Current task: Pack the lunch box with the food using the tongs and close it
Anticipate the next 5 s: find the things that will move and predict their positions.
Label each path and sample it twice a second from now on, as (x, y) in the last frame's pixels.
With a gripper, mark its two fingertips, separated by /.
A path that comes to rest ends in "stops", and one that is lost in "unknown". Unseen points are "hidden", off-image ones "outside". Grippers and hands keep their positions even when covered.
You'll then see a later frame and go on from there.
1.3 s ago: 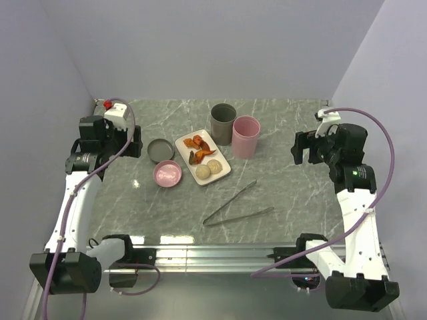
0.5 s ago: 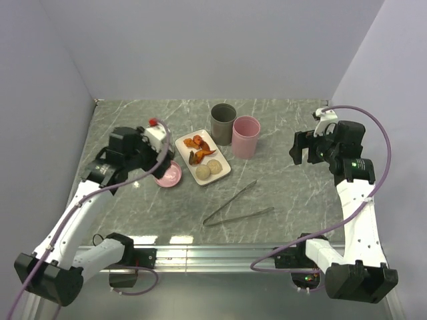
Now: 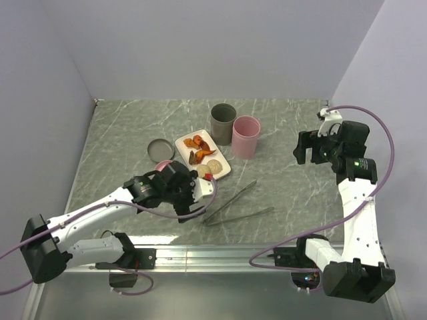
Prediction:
metal tongs: (238, 206) (239, 206) (241, 207) (243, 207) (245, 207) (245, 207) (241, 207) (236, 207) (229, 206) (227, 207) (226, 208)
robot's left gripper: (192, 191)/(197, 215) (206, 209)/(209, 232) (210, 212)/(216, 235) (225, 207)/(231, 229) (232, 204)/(239, 226) (239, 200)/(247, 221) (244, 198)/(251, 218) (235, 201)/(242, 219) (226, 198)/(232, 215) (216, 193)/(221, 208) (226, 199)/(231, 215)

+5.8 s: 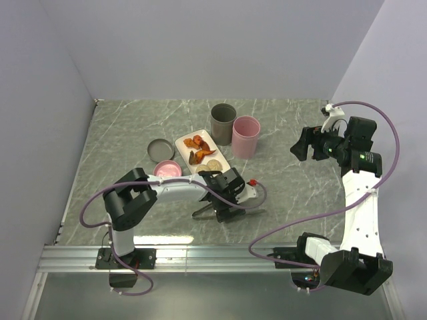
metal tongs: (228, 209) (227, 209) (225, 204) (220, 187) (216, 173) (218, 167) (220, 165) (220, 167) (221, 170) stops
robot's left gripper: (221, 198)/(227, 219) (220, 201)/(225, 219) (221, 200)/(224, 212) (213, 183)/(216, 192) (211, 170)/(214, 178) (214, 166)/(218, 173) (216, 164)/(220, 171) (219, 166)/(222, 173) (220, 172)/(223, 179) (220, 174)/(223, 181) (221, 174)/(224, 182)
robot's right gripper: (292, 148)/(311, 145) (292, 148)/(312, 145) (291, 149)/(310, 145) (287, 153)/(305, 146) (276, 173)/(293, 149) (252, 187)/(260, 159) (231, 187)/(234, 160) (227, 181)/(229, 156) (225, 173)/(226, 162) stops

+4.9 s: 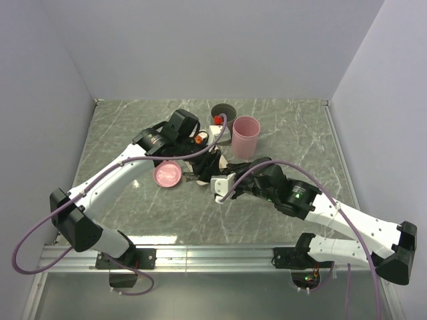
metal tongs: (223, 172) (224, 172) (224, 172) (217, 168) (199, 161) (180, 166) (176, 173) (176, 176) (179, 175) (176, 172) (188, 135)
round beige bun: hidden hidden hidden (203, 172) (203, 172) (203, 172) (203, 172) (203, 172) (205, 171) (205, 168) (220, 126)
robot's left gripper: (221, 174)/(224, 182) (222, 173)/(225, 181) (222, 174)/(225, 181) (218, 174)/(220, 179) (196, 156)/(201, 163) (171, 167)/(178, 176) (164, 176)/(171, 185) (169, 174)/(175, 184) (171, 175)/(175, 182) (172, 173)/(175, 178) (180, 138)/(184, 143)
robot's right gripper: (227, 170)/(227, 164) (228, 168)/(229, 162) (228, 169)/(228, 163) (231, 180)/(233, 156) (243, 182)/(252, 155) (260, 160)/(277, 143) (265, 158)/(283, 144) (264, 159)/(282, 145) (264, 159)/(282, 145) (264, 158)/(282, 144) (266, 154)/(284, 142)

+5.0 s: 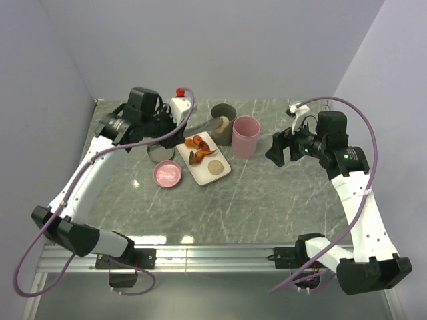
metal tongs: (189, 132) (209, 130) (216, 129) (219, 127) (222, 125) (192, 145) (188, 167) (190, 168) (191, 169) (192, 167) (204, 150)
round beige bun: (222, 123) (241, 124) (246, 123) (248, 121) hidden hidden hidden hidden hidden hidden hidden
round beige bun: (216, 167) (216, 167) (216, 167) (216, 167) (216, 167) (216, 167) (216, 167) (216, 167) (216, 167) (217, 165) (230, 146)
robot's left gripper: (182, 136)/(185, 141) (207, 131)/(210, 136) (213, 131)/(216, 135) (214, 126)/(219, 132) (214, 125)/(220, 134) (186, 141)/(193, 152) (181, 165)/(187, 175) (182, 165)/(189, 175) (184, 167)/(190, 176) (185, 171)/(188, 175) (193, 133)/(196, 138)
robot's right gripper: (266, 153)/(285, 142) (266, 149)/(284, 143) (270, 145)/(288, 141) (270, 144)/(287, 140) (272, 141)/(289, 138) stops

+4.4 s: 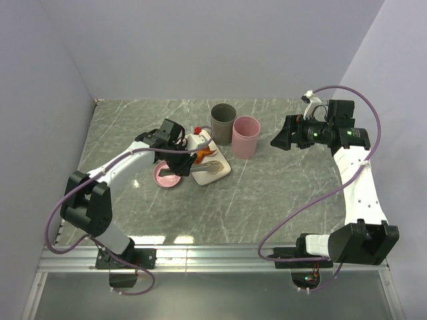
metal tongs: (191, 169) (202, 153) (213, 136) (217, 127) (208, 129) (167, 152) (160, 151) (165, 158) (169, 163) stops
round beige bun: (216, 167) (228, 149) (241, 131) hidden hidden hidden hidden hidden hidden hidden hidden
robot's left gripper: (186, 171)/(189, 175) (190, 138)/(194, 143) (208, 131)/(211, 135) (214, 127)/(222, 136) (200, 127)/(207, 135) (159, 155)/(168, 161) (152, 150)/(159, 157) (159, 162)/(164, 170) (163, 163)/(169, 169) (166, 164)/(172, 170) (166, 165)/(170, 168)
robot's right gripper: (272, 142)/(288, 139) (272, 141)/(288, 138) (281, 129)/(298, 127) (281, 128)/(296, 127) (281, 128)/(297, 127) (281, 131)/(297, 130) stops

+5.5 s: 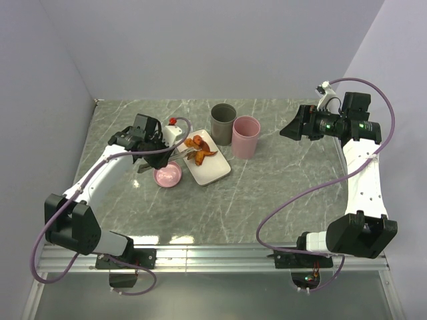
metal tongs: (166, 159) (164, 149) (171, 123) (186, 118) (193, 115) (188, 123) (176, 155) (174, 165) (177, 165) (180, 163) (181, 165)
dark brown food piece: (191, 154) (190, 143) (202, 110) (214, 111) hidden hidden hidden hidden hidden hidden hidden
robot's left gripper: (164, 162)/(167, 165) (162, 152)/(165, 155) (168, 125)/(172, 128) (185, 121)/(188, 125) (192, 117)/(196, 122) (181, 126)/(189, 134) (165, 166)/(176, 174) (166, 170)/(177, 176) (171, 165)/(181, 170) (174, 165)/(183, 169) (177, 167)/(182, 170)

